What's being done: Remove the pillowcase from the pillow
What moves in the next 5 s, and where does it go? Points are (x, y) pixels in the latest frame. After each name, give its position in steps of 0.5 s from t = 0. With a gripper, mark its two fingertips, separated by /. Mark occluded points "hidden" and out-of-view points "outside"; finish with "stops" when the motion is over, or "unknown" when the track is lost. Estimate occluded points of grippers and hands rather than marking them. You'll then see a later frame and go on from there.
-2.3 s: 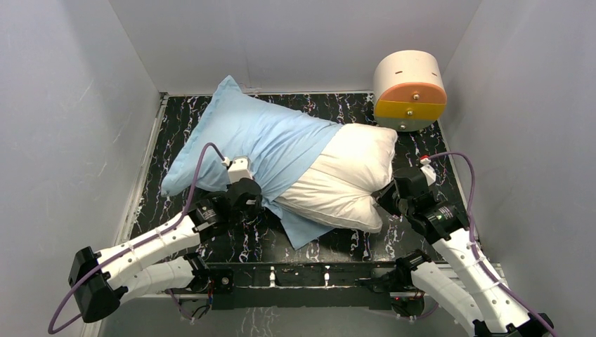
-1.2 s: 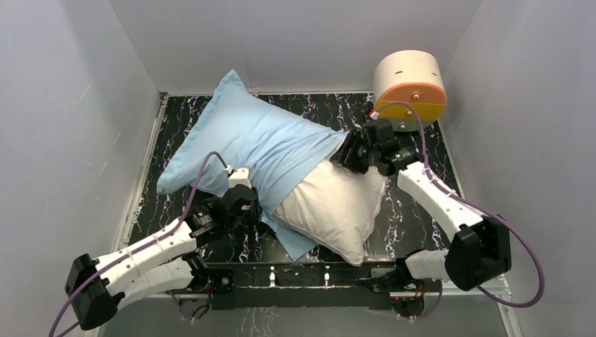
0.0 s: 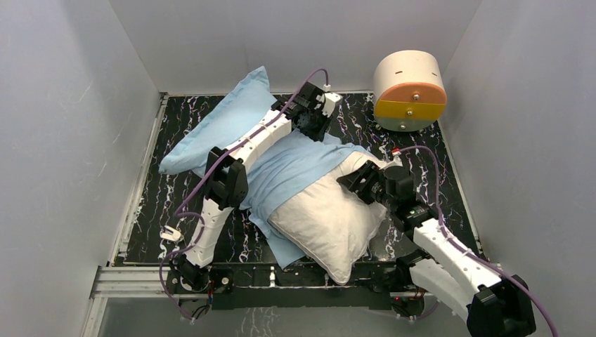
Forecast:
white pillow: (294, 190) (292, 190) (287, 186) (282, 178) (282, 176) (280, 175) (281, 174) (289, 175) (297, 175) stops
light blue pillowcase: (260, 160) (250, 170) (245, 171) (241, 171) (238, 171) (236, 172) (237, 172) (239, 170) (242, 168) (236, 171) (232, 172)
robot's left gripper: (319, 140)/(323, 143) (301, 129)/(303, 129) (293, 125)/(294, 125) (261, 107)/(262, 107) (258, 109)/(259, 110) (259, 109)/(261, 110) (257, 109)/(258, 109) (218, 111)/(221, 111) (263, 106)/(290, 112) (278, 135)/(280, 135) (229, 119)/(258, 120)
robot's right gripper: (339, 180)/(349, 188) (381, 173)/(402, 191) (364, 157)/(364, 157) (384, 147)/(384, 147) (383, 143)/(394, 152) (370, 125)/(384, 138) (352, 117)/(363, 130) (382, 126)/(382, 126) (387, 139)/(387, 139) (385, 143)/(385, 143) (384, 134)/(394, 143)

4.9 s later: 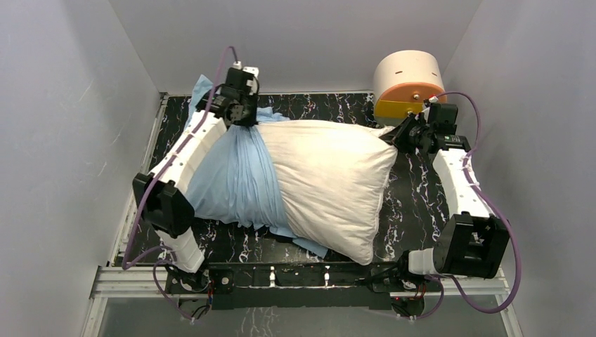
white pillow: (296, 178) (301, 174) (303, 172) (302, 174) (301, 171) (300, 170) (303, 170) (306, 173) (307, 176) (307, 175) (312, 173)
light blue pillowcase: (231, 173) (240, 168) (241, 160) (239, 160) (237, 153) (237, 154) (241, 160) (245, 165) (248, 167) (255, 165) (260, 170)
robot's left gripper: (248, 121)/(251, 121) (253, 128)/(283, 135) (247, 215)/(271, 216) (252, 226)/(273, 226) (273, 231)/(293, 231) (291, 224)/(293, 224) (257, 211)/(258, 211) (244, 211)/(259, 211) (242, 186)/(273, 191) (245, 192)/(268, 193) (229, 188)/(230, 187)
robot's right gripper: (382, 140)/(382, 140) (406, 119)/(428, 135) (367, 199)/(382, 215) (369, 204)/(385, 222) (366, 205)/(377, 223) (366, 211)/(366, 212) (384, 194)/(384, 194) (392, 184)/(399, 192) (379, 164)/(392, 173) (356, 189)/(372, 195) (382, 185)/(382, 185)

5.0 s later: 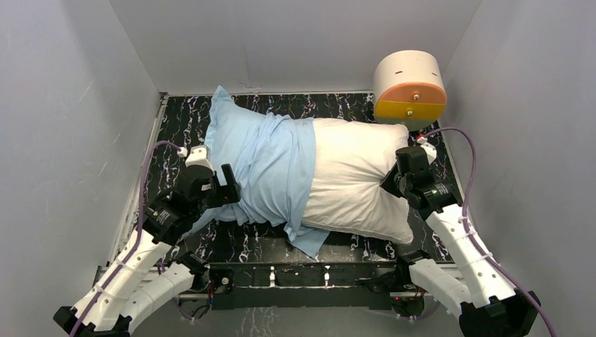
light blue pillowcase: (260, 170) (260, 170) (260, 169) (256, 166) (255, 176) (254, 179) (255, 171) (253, 163) (249, 156) (244, 153) (235, 164)
robot's left gripper: (211, 191)/(239, 186) (251, 208)/(273, 210) (270, 211)/(284, 210) (239, 201)/(240, 200) (221, 195)/(247, 192) (268, 211)/(291, 213) (229, 203)/(230, 202) (269, 213)/(291, 216) (274, 206)/(275, 206) (250, 207)/(251, 207) (261, 222)/(262, 222)
robot's right gripper: (384, 181)/(384, 181) (383, 182)/(383, 182) (383, 182)/(383, 182) (386, 179)/(386, 179) (385, 182)/(385, 182) (382, 181)/(382, 181) (385, 178)/(385, 178) (383, 177)/(383, 177) (383, 175)/(383, 175) (375, 173)/(375, 173) (328, 145)/(345, 149)

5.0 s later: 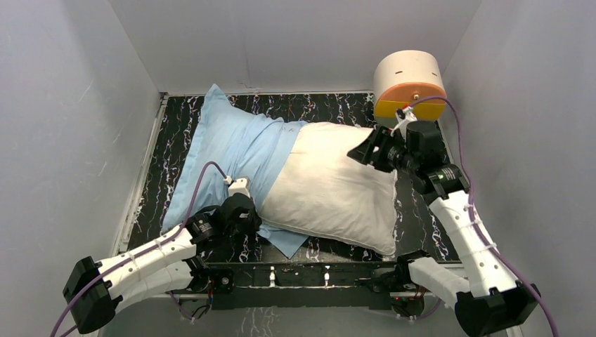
white pillow: (301, 176) (299, 177) (300, 184) (301, 192) (300, 195) (298, 200) (298, 201) (299, 203) (299, 201) (302, 199) (302, 191)
light blue pillowcase: (235, 165) (234, 164) (238, 172) (237, 182) (237, 186) (233, 193) (232, 194) (233, 197) (231, 193) (235, 187) (235, 182)
robot's left gripper: (259, 220)/(260, 220) (253, 219)/(267, 218) (240, 150)/(272, 149) (251, 119)/(278, 124) (266, 138)/(267, 139) (255, 138)/(257, 138) (256, 141)/(257, 141) (247, 134)/(248, 135) (228, 109)/(246, 109) (277, 121)/(297, 125) (278, 137)/(279, 138)
robot's right gripper: (348, 152)/(362, 157) (307, 165)/(322, 167) (305, 172)/(319, 174) (306, 180)/(321, 181) (312, 167)/(338, 170) (347, 144)/(371, 158) (349, 158)/(350, 159) (364, 156)/(364, 156) (364, 158)/(364, 158) (360, 156)/(360, 156) (366, 153)/(366, 153)

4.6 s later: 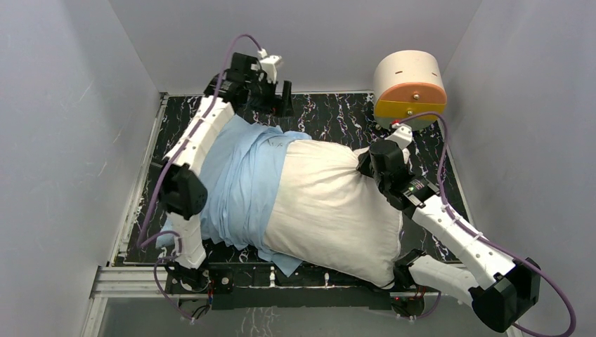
white pillow: (303, 199) (302, 189) (309, 186) (311, 184) (311, 182) (310, 181) (309, 178) (310, 176) (308, 170) (308, 164) (311, 161)
light blue pillowcase: (236, 186) (235, 181) (240, 177) (243, 171) (243, 169) (239, 166) (229, 162) (227, 161) (224, 160) (225, 156) (232, 152)
robot's left gripper: (274, 110)/(295, 115) (283, 142)/(284, 142) (243, 116)/(250, 116) (225, 113)/(249, 111) (243, 153)/(261, 153) (271, 178)/(295, 185) (214, 168)/(233, 166) (215, 177)/(244, 175) (234, 212)/(259, 207) (248, 228)/(268, 221) (268, 212)/(279, 207)
robot's right gripper: (361, 156)/(361, 156) (365, 154)/(365, 154) (371, 141)/(371, 141) (363, 138)/(385, 142) (341, 172)/(360, 172) (344, 183)/(358, 185) (361, 175)/(361, 175) (323, 174)/(340, 167) (307, 221)/(321, 203) (317, 201)/(317, 201) (313, 204)/(313, 204)

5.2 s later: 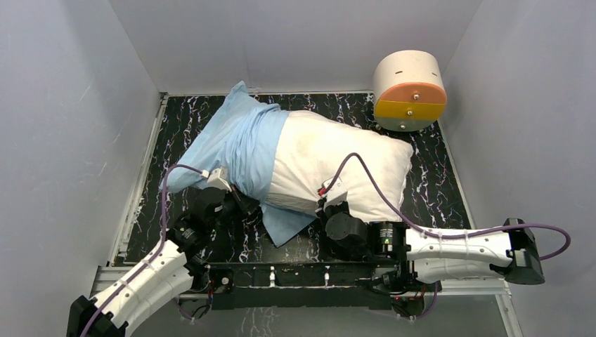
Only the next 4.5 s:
white pillow: (313, 161) (314, 165) (316, 169) (318, 168) (320, 167) (322, 165) stops
light blue pillowcase: (236, 152) (236, 154) (240, 163) (244, 164) (248, 164) (251, 164) (254, 164) (254, 162) (253, 161) (253, 155)
robot's left gripper: (256, 201)/(257, 200) (233, 195)/(240, 193) (212, 182)/(239, 178) (232, 183)/(249, 182) (204, 188)/(219, 184) (246, 181)/(268, 183) (265, 196)/(284, 198) (241, 193)/(242, 192) (258, 192)/(283, 196) (253, 187)/(254, 187)
robot's right gripper: (318, 201)/(318, 201) (325, 197)/(325, 197) (327, 206)/(327, 206) (359, 194)/(359, 194) (363, 197)/(363, 197) (354, 198)/(354, 198) (347, 201)/(347, 201) stops

